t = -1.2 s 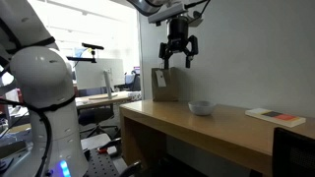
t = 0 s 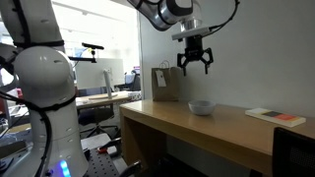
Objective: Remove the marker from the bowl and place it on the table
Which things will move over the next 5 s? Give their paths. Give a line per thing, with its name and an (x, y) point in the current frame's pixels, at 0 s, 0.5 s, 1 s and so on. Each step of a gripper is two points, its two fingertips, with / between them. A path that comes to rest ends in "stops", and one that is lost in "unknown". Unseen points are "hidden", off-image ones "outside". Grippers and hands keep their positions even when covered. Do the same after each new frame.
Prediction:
green-capped marker: hidden hidden hidden hidden hidden hidden hidden hidden (207, 93) (205, 98) (204, 107)
gripper: (206, 74)/(187, 76) (211, 88)/(194, 89) (213, 94)/(198, 95) (209, 101)/(196, 101) (209, 106)/(196, 105) (207, 110)/(195, 109) (207, 112)/(199, 112) (206, 109)/(203, 109) (209, 95)/(205, 95) (205, 97)/(201, 97) (208, 110)/(204, 110)

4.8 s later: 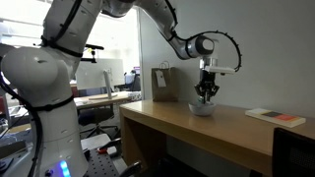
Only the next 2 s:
green-capped marker: (205, 101) (200, 113) (189, 115) (189, 120) (189, 120)
gripper: (208, 104)/(204, 104) (201, 116)/(197, 115) (195, 114)/(188, 114) (204, 105)/(190, 106) (201, 85)/(185, 84)

